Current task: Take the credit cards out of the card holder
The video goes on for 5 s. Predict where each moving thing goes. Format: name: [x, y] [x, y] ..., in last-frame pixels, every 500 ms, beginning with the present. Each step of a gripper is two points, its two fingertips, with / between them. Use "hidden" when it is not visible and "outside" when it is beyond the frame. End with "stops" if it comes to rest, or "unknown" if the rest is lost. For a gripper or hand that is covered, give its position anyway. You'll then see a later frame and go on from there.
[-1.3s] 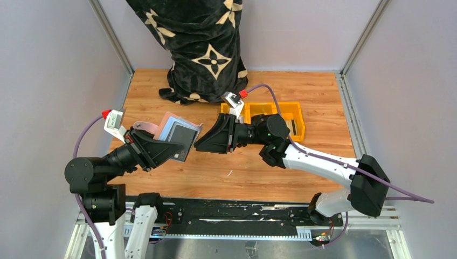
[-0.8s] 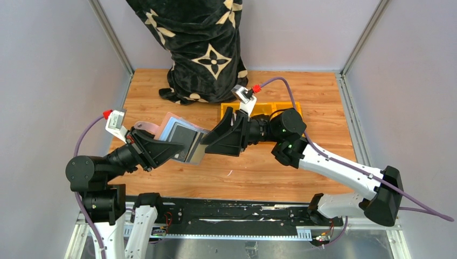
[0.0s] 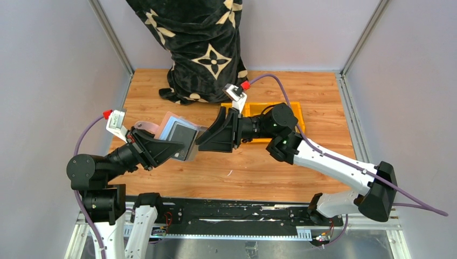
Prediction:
robot's right gripper: [198, 146]/[195, 141] [198, 146]/[195, 140] [195, 144]/[193, 140] [194, 142]/[192, 139] [189, 138]/[189, 138] [193, 141]/[193, 141] [197, 142]/[197, 142] [198, 142]/[194, 139] [198, 142]/[195, 139] [195, 139]/[192, 137] [186, 136]/[186, 136]

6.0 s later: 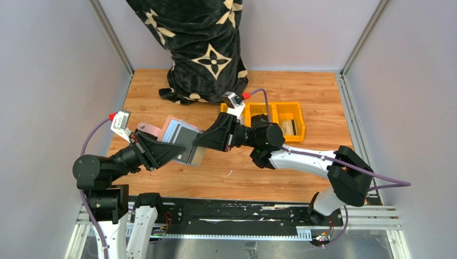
robot's right gripper: [192, 142]/[192, 142] [195, 145]/[195, 145] [195, 150]/[193, 148] [193, 149]/[193, 149] [196, 151]/[196, 151] [199, 153]/[199, 153] [199, 156]/[194, 151] [192, 151]/[189, 149] [191, 151]/[191, 151] stops

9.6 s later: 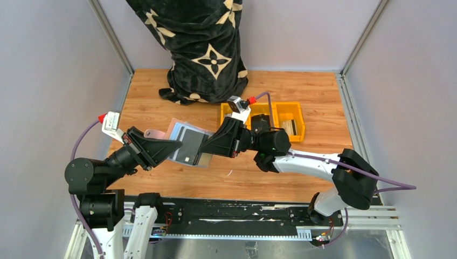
pink card holder: [189, 143] [190, 143] [189, 143] [189, 141] [190, 140] [190, 140] [189, 141] [190, 144] [191, 149] [193, 154] [196, 160]
black credit card: [191, 147] [193, 148] [194, 148] [216, 143] [235, 133] [246, 130] [257, 126] hidden hidden hidden hidden
robot's left gripper: [180, 139]/[181, 140] [180, 139]/[181, 140] [180, 139]/[180, 139] [180, 138]/[181, 138] [179, 136]/[180, 137] [180, 137]/[180, 137] [180, 137]/[180, 138] [179, 137]/[180, 138] [182, 141]/[182, 142] [187, 153]/[187, 155] [187, 154]/[188, 158]
robot's right gripper: [199, 148]/[199, 148] [202, 150]/[202, 150] [200, 149]/[198, 148] [213, 148]/[213, 148] [258, 116]/[258, 116] [265, 121]/[265, 121] [260, 124]/[260, 124] [257, 120]/[263, 119] [230, 106]/[238, 93] [202, 163]/[196, 143] [194, 162]/[194, 161]

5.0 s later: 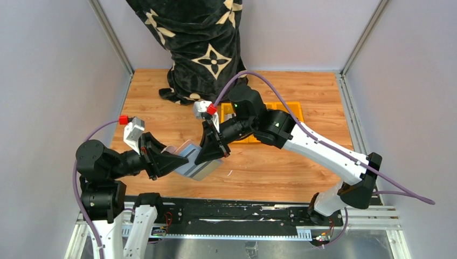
pink card holder: [196, 160] [194, 145] [192, 138] [191, 146] [190, 154] [190, 153] [189, 152] [191, 142] [190, 134] [194, 147] [197, 157]
robot's left gripper: [187, 154]/[188, 158] [183, 146]/[188, 155] [182, 143]/[185, 150] [185, 146]/[186, 147] [188, 159]/[188, 159] [189, 163]/[189, 163] [186, 154]/[189, 163] [185, 148]/[186, 151] [180, 141]/[182, 142] [181, 149]/[182, 151] [187, 159]/[188, 161]
robot's right gripper: [194, 162]/[194, 161] [199, 134]/[199, 133] [194, 137]/[194, 137] [191, 154]/[189, 145] [193, 164]/[191, 154] [198, 160]/[196, 153] [196, 150]/[196, 149] [200, 133]/[200, 133] [204, 140]/[206, 130] [214, 128]/[219, 106] [204, 157]/[202, 139]

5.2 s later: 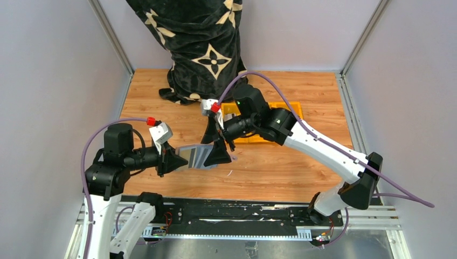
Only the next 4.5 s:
pink card holder: [197, 157] [197, 159] [198, 161] [200, 164] [203, 166] [200, 161] [195, 149] [195, 145] stops
robot's left gripper: [187, 159]/[188, 161] [186, 159]/[187, 161] [185, 156]/[187, 162] [192, 163]/[194, 170] [194, 166]/[194, 170] [193, 165]/[193, 167] [188, 150]/[189, 151] [188, 147]/[189, 148] stops
robot's right gripper: [204, 164]/[201, 146] [199, 162]/[199, 157] [199, 160]/[199, 160] [205, 166]/[205, 165] [209, 169]/[209, 168] [208, 169]/[204, 158] [213, 150]/[212, 137] [195, 161]/[195, 151] [198, 153]/[199, 145] [195, 149]/[195, 145]

